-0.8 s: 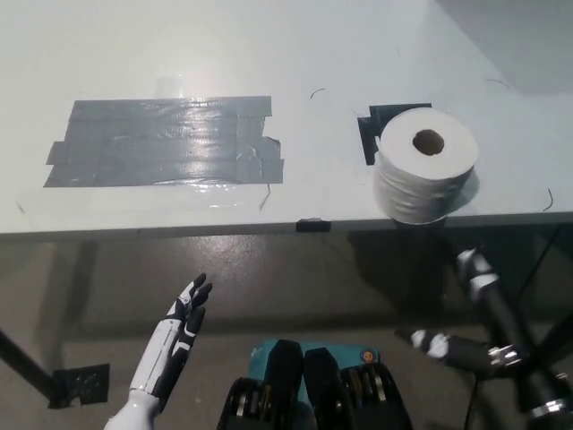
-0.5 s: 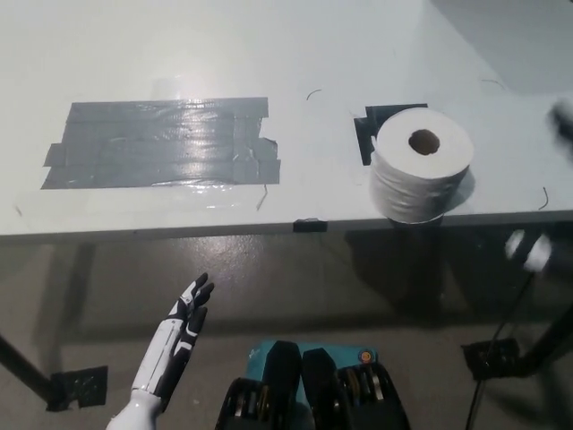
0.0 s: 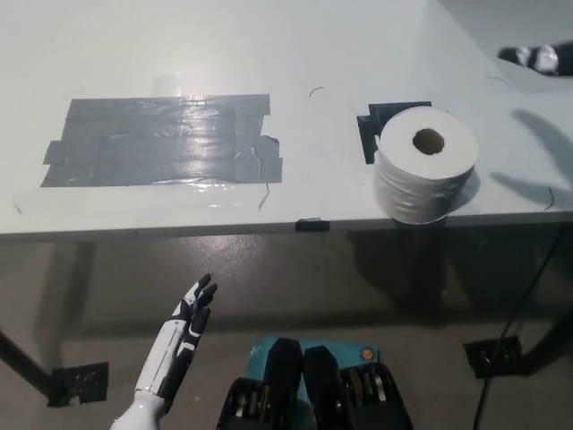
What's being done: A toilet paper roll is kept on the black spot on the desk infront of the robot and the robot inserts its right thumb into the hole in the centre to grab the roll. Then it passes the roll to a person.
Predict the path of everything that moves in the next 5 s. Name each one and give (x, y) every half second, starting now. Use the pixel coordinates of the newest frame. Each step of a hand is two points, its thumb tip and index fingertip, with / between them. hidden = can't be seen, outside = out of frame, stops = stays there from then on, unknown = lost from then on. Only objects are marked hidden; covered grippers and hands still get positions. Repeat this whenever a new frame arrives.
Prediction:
white toilet paper roll: (429, 165) (429, 165) (429, 165) (429, 165) (429, 165) (429, 165) (429, 165) (429, 165) (429, 161) (435, 142) (453, 135)
left robot hand: (207, 309)/(209, 274) (209, 308)/(210, 274) (210, 306)/(212, 272) (211, 304)/(213, 270) (213, 299)/(215, 265) (213, 294)/(216, 261) (214, 292)/(216, 259) (213, 289)/(216, 256) (212, 285)/(216, 251) (213, 279)/(217, 245) (218, 259)/(222, 226)
right robot hand: (499, 55)/(541, 0) (445, 76)/(453, 17) (415, 98)/(400, 39) (423, 115)/(406, 59) (435, 127)/(415, 70) (440, 143)/(419, 87) (433, 150)/(409, 95) (428, 154)/(406, 105) (426, 148)/(413, 116) (452, 128)/(440, 103) (471, 140)/(462, 123)

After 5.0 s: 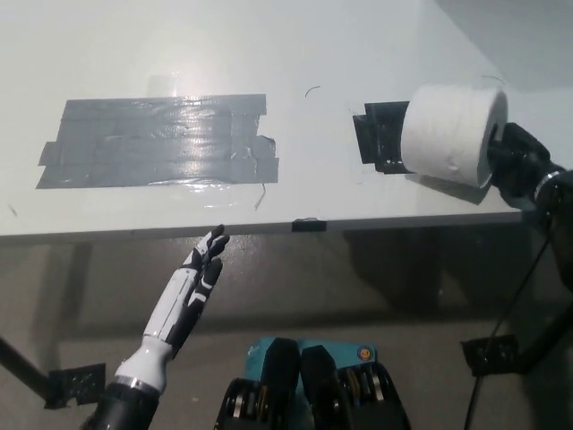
white toilet paper roll: (453, 135) (442, 115) (425, 87) (404, 59) (373, 54) (357, 74) (329, 90) (318, 42) hidden hidden hidden
left robot hand: (218, 259)/(222, 226) (226, 237)/(229, 204) (225, 247)/(229, 214) (225, 255)/(228, 221) (225, 250)/(229, 216) (225, 243)/(230, 209) (228, 236)/(233, 202) (230, 237)/(235, 203) (226, 271)/(229, 239) (225, 316)/(228, 284) (225, 359)/(229, 326)
right robot hand: (471, 140)/(462, 123) (454, 128)/(452, 100) (438, 103)/(439, 79) (420, 75)/(422, 56) (393, 64)/(400, 41) (372, 82)/(386, 52) (338, 105)/(359, 59) (368, 77)/(386, 4) (387, 198)/(420, 100) (392, 325)/(426, 233) (383, 407)/(412, 323)
human hand: outside outside outside (289, 97)/(313, 169) (280, 52)/(300, 140) (311, 33)/(299, 123) (304, 43)/(283, 122) (283, 2)/(278, 87) outside outside outside

